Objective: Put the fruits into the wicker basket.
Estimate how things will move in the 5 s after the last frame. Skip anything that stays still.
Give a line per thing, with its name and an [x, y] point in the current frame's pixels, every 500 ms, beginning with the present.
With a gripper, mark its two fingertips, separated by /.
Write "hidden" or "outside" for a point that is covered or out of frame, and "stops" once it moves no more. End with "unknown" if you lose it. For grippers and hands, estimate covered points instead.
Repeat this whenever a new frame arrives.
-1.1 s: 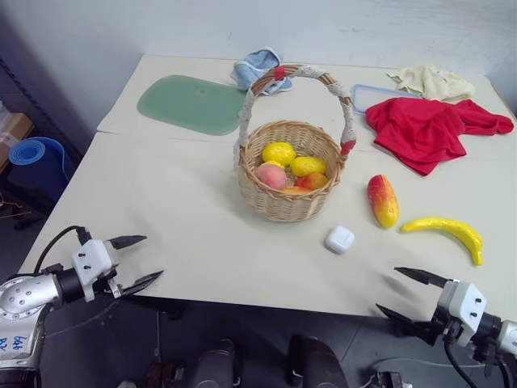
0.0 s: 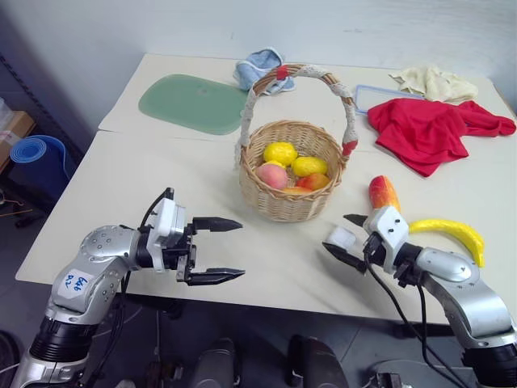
small white case: [341, 239] [385, 234] [506, 220] hidden hidden hidden hidden hidden hidden hidden hidden
red-yellow mango: [385, 201] [382, 200] [385, 200] [378, 197] [377, 197] [383, 198] [381, 198] [357, 200] [293, 152] [308, 163] [295, 167]
yellow banana: [452, 232] [449, 230] [452, 231] [445, 226] [445, 225] [450, 228] [447, 226] [448, 227] [446, 227] [448, 228] [442, 224]
left gripper: [243, 226]/[246, 272] [246, 225]/[247, 270] [258, 218]/[257, 263] [255, 193]/[258, 239] [242, 178]/[248, 223] [226, 190]/[234, 227] [232, 190]/[243, 229] [228, 190]/[239, 229] [222, 186]/[234, 222] [240, 190]/[248, 230] [266, 198]/[268, 242]
right gripper: [343, 216]/[322, 242] [390, 225]/[371, 244] [514, 210]/[486, 226] outside outside [426, 169]/[391, 187] [381, 189]/[361, 211] [367, 195]/[348, 218] [301, 149]/[281, 175] [379, 183]/[346, 213] [499, 272]/[464, 293]

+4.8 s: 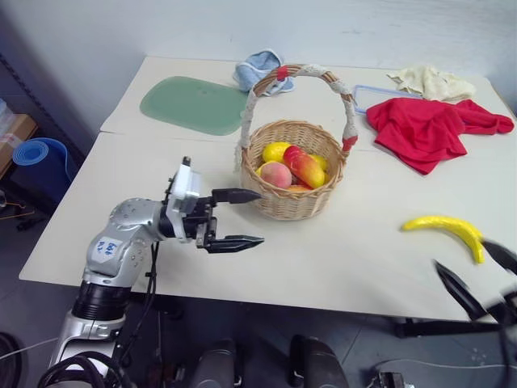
red-yellow mango: [304, 167] [288, 167] [294, 167] [294, 167] [292, 168] [287, 166] [281, 164] [311, 167] [387, 175] [464, 184] [483, 188]
yellow banana: [452, 229] [434, 220] [441, 223] [420, 212] [311, 160] [263, 152] [257, 160] [288, 160] [364, 160] [441, 159] [463, 159]
wicker basket: [292, 158] [276, 161] [283, 160] [283, 160] [282, 159] [275, 158] [266, 157] [295, 160] [369, 167] [442, 173] [464, 173]
left gripper: [262, 196]/[265, 239] [270, 200]/[271, 246] [267, 200]/[270, 245] [251, 193]/[260, 237] [212, 184]/[229, 219] [202, 183]/[223, 216] [209, 181]/[230, 216] [218, 174]/[238, 212] [231, 172]/[248, 209] [244, 169]/[258, 207] [254, 169]/[267, 208]
right gripper: [481, 240]/[433, 260] [512, 285]/[487, 307] [486, 215]/[453, 230] [441, 216]/[421, 222] [337, 179]/[318, 182] [303, 161]/[278, 167] [330, 142]/[303, 161] [353, 135]/[334, 163] [418, 148]/[410, 178] [483, 162]/[487, 193] [501, 175]/[504, 205]

